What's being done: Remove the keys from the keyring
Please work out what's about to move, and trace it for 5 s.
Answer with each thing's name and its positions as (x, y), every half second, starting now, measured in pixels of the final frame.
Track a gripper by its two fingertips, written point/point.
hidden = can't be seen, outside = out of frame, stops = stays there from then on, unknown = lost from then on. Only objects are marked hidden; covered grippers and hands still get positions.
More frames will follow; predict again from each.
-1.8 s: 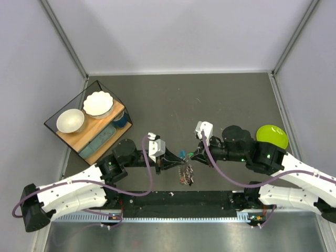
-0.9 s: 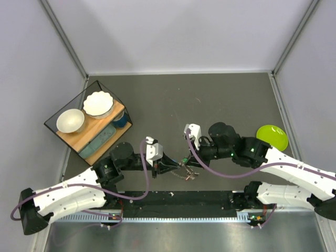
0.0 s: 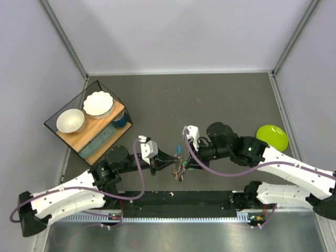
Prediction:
metal keyring with blue handle: (178, 161) (182, 162) (181, 164) (177, 159) (177, 153) (180, 161) (179, 163) (182, 160) (181, 160) (180, 161) (180, 163)
key with green tag: (184, 163) (186, 160) (186, 164) (183, 164) (183, 160) (186, 162) (186, 164) (184, 162) (184, 159) (186, 156) (186, 155)
key with red tag: (176, 175) (182, 176) (187, 176) (180, 176) (175, 170) (187, 174) (185, 174) (176, 173) (180, 174) (185, 172) (187, 174)
robot's right gripper: (185, 166)/(185, 166) (189, 160)/(189, 159) (190, 158)/(191, 155) (185, 164)/(186, 157) (183, 161)/(184, 154) (189, 156)/(192, 149) (188, 157)/(191, 148) (182, 164)/(185, 154) (183, 157)/(183, 157) (186, 153)/(186, 153) (186, 154)/(186, 154)

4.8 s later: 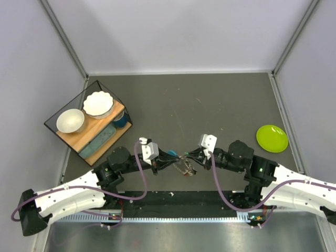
key with red tag: (187, 173) (187, 176) (190, 174) (191, 171) (190, 172) (190, 172) (190, 171) (184, 173) (180, 175) (177, 172) (176, 173)
robot's right gripper: (186, 154)/(186, 154) (186, 155)/(186, 155) (185, 155)/(185, 155) (183, 155)/(183, 155) (182, 154)/(182, 154) (181, 153)/(181, 153) (181, 152)/(181, 152) (179, 155)/(179, 155) (180, 157)/(180, 155) (181, 158)/(182, 152) (179, 157)/(179, 157)

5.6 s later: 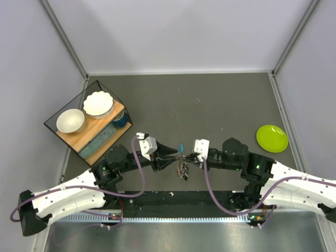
metal keyring with blue handle: (182, 161) (185, 164) (184, 167) (184, 164) (181, 161) (175, 155) (170, 152) stops
key with green tag: (185, 160) (190, 166) (189, 169) (190, 167) (187, 162) (180, 153) (175, 150) stops
key with red tag: (181, 174) (184, 177) (181, 180) (182, 177) (183, 174) (173, 167) (166, 164) stops
robot's left gripper: (178, 151)/(180, 157) (182, 156)/(184, 163) (185, 159)/(185, 165) (186, 161)/(186, 161) (183, 157)/(183, 157) (176, 146)/(176, 146) (170, 143)/(170, 143) stops
robot's right gripper: (184, 159)/(184, 159) (187, 163)/(187, 163) (186, 166)/(186, 166) (187, 164)/(187, 163) (191, 160)/(193, 155) (183, 160)/(184, 156) (181, 157)/(182, 152) (182, 151)/(184, 143) (176, 154)/(178, 144) (176, 150)/(176, 148) (176, 151)/(176, 151)

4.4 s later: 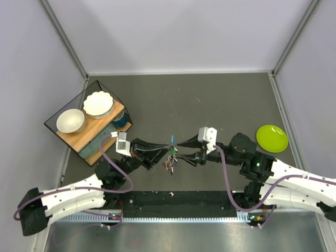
metal keyring with blue handle: (172, 153) (171, 152) (171, 152) (172, 150) (170, 150) (171, 154) (173, 159) (175, 163) (176, 164) (178, 170) (180, 175)
key with green tag: (174, 152) (175, 151) (175, 149) (176, 148) (173, 149) (174, 153) (175, 159) (176, 164) (178, 165) (179, 171) (180, 176)
key with red tag: (166, 165) (166, 165) (166, 164) (167, 161) (166, 162) (167, 166) (169, 171) (171, 175) (169, 172) (170, 176) (171, 182)
robot's left gripper: (172, 146)/(172, 146) (171, 144)/(171, 144) (171, 142)/(171, 142) (171, 140)/(171, 140) (170, 140)/(170, 140) (173, 153)/(173, 153) (174, 157)/(174, 157) (174, 156)/(174, 156) (172, 151)/(173, 156) (169, 154)/(170, 163) (178, 166)/(177, 174)
robot's right gripper: (175, 154)/(177, 145) (176, 150)/(176, 150) (176, 150)/(176, 150) (179, 147)/(179, 147) (181, 151)/(183, 146) (186, 153)/(188, 143) (175, 161)/(176, 151) (175, 158)/(175, 158) (177, 159)/(177, 159) (179, 167)/(179, 167) (180, 171)/(180, 171)

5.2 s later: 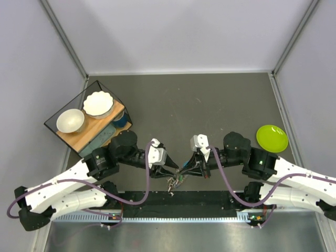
metal keyring with blue handle: (180, 175) (179, 178) (177, 177) (179, 173) (178, 170) (179, 169) (178, 167) (178, 167) (176, 167) (174, 165) (174, 164)
key with green tag: (180, 177) (181, 178) (182, 177) (182, 174) (182, 171) (182, 170) (182, 168) (179, 165) (178, 164) (177, 164) (174, 165)
key with red tag: (171, 184) (180, 193) (182, 190) (174, 185) (180, 183) (181, 183) (178, 180) (176, 181) (173, 180) (174, 178) (177, 177)
robot's left gripper: (178, 168)/(177, 176) (179, 171)/(178, 175) (175, 166)/(175, 173) (174, 166)/(175, 172) (177, 165)/(177, 172) (178, 164)/(178, 169) (179, 167)/(179, 167) (176, 165)/(176, 165) (174, 164)/(174, 164) stops
robot's right gripper: (180, 172)/(180, 172) (178, 173)/(178, 173) (178, 172)/(178, 172) (178, 168)/(178, 168) (178, 164)/(178, 164) (178, 164)/(178, 164) (177, 162)/(177, 162) (180, 160)/(180, 160) (180, 160)/(180, 160) (178, 161)/(178, 161) (176, 161)/(176, 161)

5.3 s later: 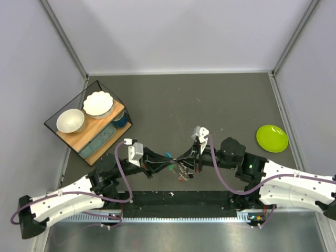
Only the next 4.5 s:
metal keyring with blue handle: (177, 165) (169, 162) (170, 165) (173, 161) (173, 160) (163, 144) (158, 132) (161, 132) stops
key with green tag: (172, 166) (186, 150) (199, 132) (207, 130) (210, 132) stops
key with red tag: (182, 178) (165, 175) (177, 175) (177, 174) (181, 170) (174, 145) (175, 132) (180, 140) stops
robot's left gripper: (175, 160)/(175, 160) (173, 157)/(173, 157) (172, 158)/(172, 158) (173, 159)/(173, 159) (173, 155)/(173, 155) (163, 129)/(163, 129) (170, 118)/(170, 118) (170, 112)/(183, 118) (158, 115)/(170, 127) (153, 122)/(165, 135)
robot's right gripper: (175, 160)/(175, 160) (186, 147)/(186, 147) (202, 127)/(202, 127) (210, 126)/(210, 126) (207, 120)/(216, 120) (206, 123)/(222, 123) (209, 135)/(224, 136) (211, 138)/(227, 138) (221, 132)/(237, 131) (219, 134)/(235, 130)

